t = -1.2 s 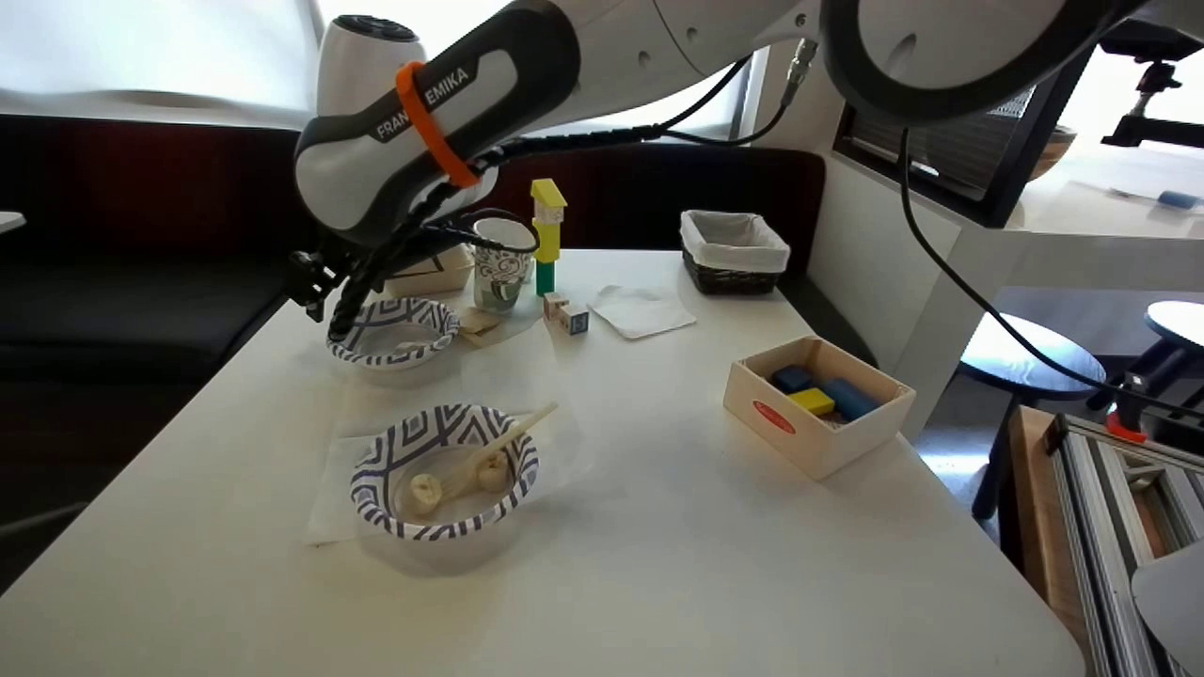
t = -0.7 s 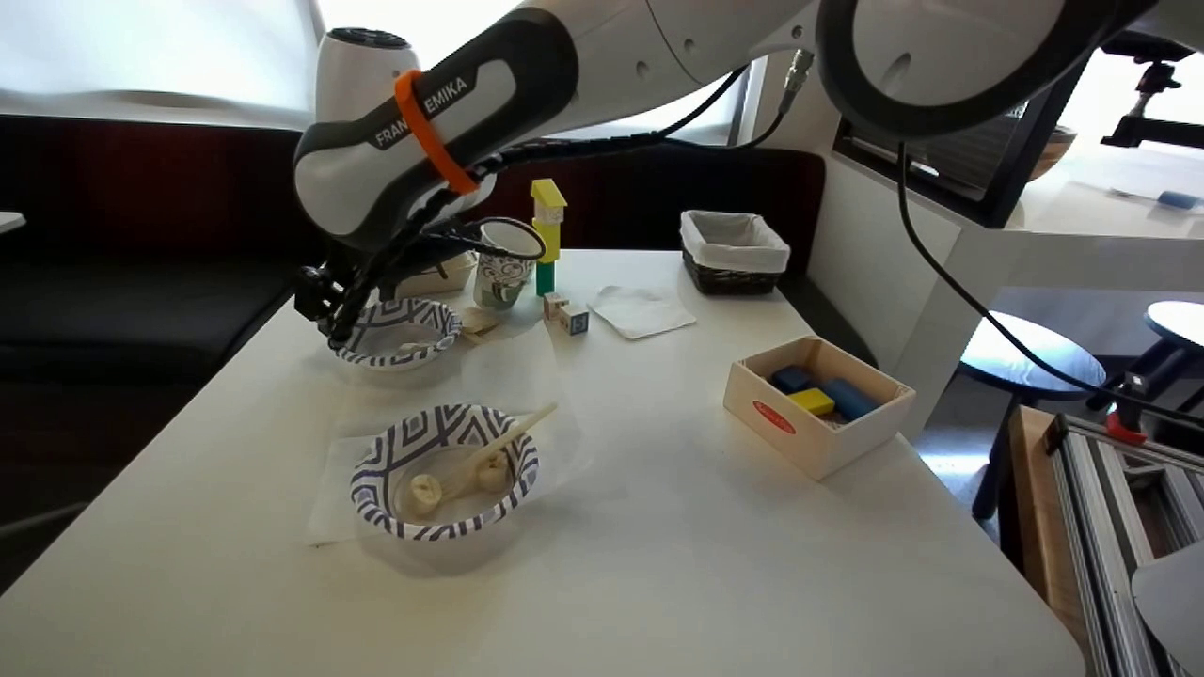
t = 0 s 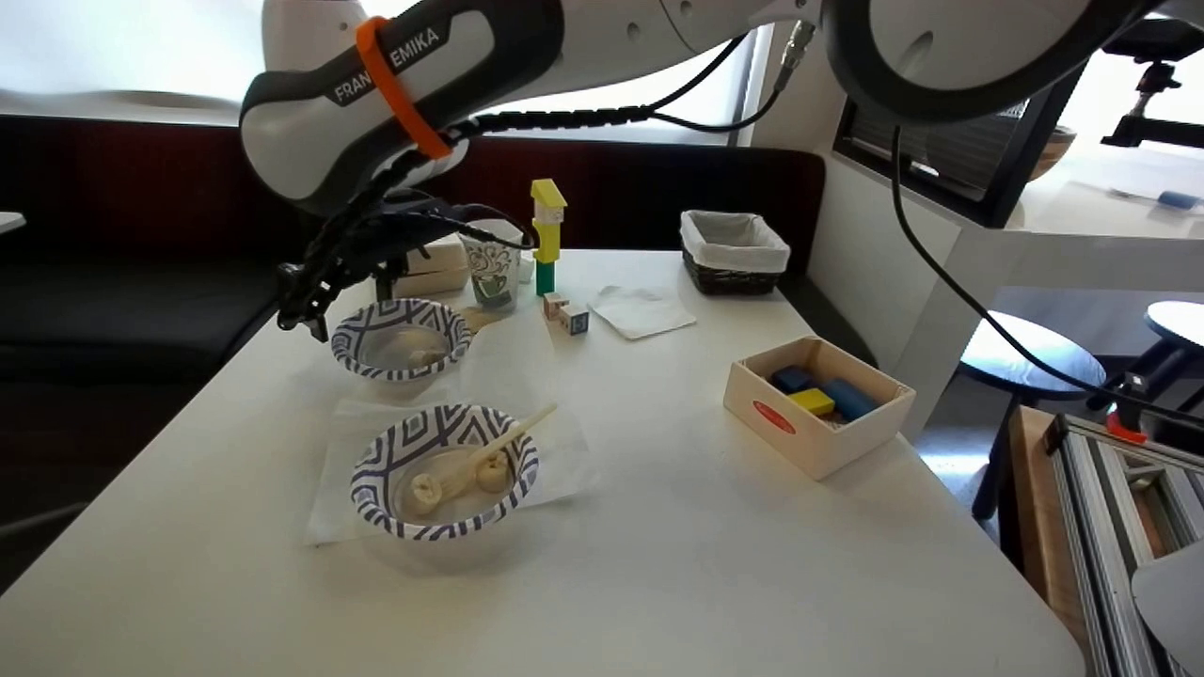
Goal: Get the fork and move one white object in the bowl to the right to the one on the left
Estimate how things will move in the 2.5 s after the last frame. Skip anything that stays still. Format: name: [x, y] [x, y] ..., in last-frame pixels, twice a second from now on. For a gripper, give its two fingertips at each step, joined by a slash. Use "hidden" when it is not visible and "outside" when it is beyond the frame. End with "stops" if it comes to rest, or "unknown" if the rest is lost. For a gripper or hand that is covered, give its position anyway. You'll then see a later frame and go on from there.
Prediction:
blue and white patterned paper bowl: [403, 344] [411, 349] [432, 358] stops
gripper: [383, 306]/[323, 336] [400, 309]/[343, 342] [420, 323]/[366, 358] [409, 305]/[358, 342] [314, 242]/[258, 274] [292, 171]/[253, 183]

